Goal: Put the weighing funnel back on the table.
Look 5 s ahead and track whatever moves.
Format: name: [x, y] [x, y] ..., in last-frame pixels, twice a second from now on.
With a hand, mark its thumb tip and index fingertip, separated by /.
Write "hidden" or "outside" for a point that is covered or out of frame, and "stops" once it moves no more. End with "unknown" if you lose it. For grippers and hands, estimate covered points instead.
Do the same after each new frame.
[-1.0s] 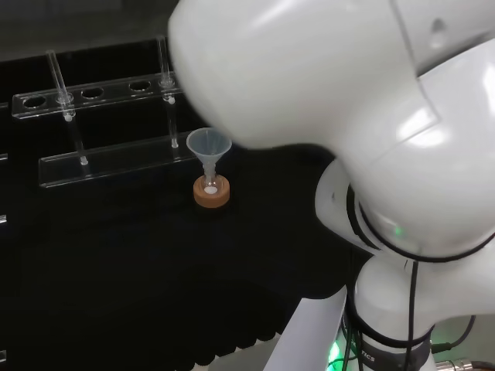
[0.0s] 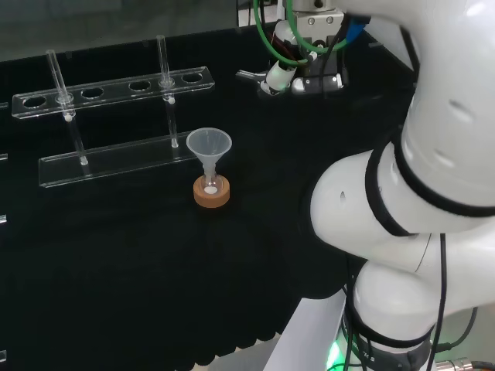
glass weighing funnel: [262, 80] [261, 96] [263, 91] [259, 104] [262, 109] [259, 116] [255, 124] [252, 128] [251, 129] [253, 132] [253, 134]
robot hand: [267, 89]/[275, 80] [265, 104]/[273, 95] [268, 98]/[275, 90] [262, 109]/[270, 101] [266, 114]/[272, 106] [262, 121]/[269, 113] [258, 128]/[265, 120] [255, 132]/[262, 124] [253, 134]/[260, 126] [256, 136]/[263, 128] [257, 137]/[264, 129]

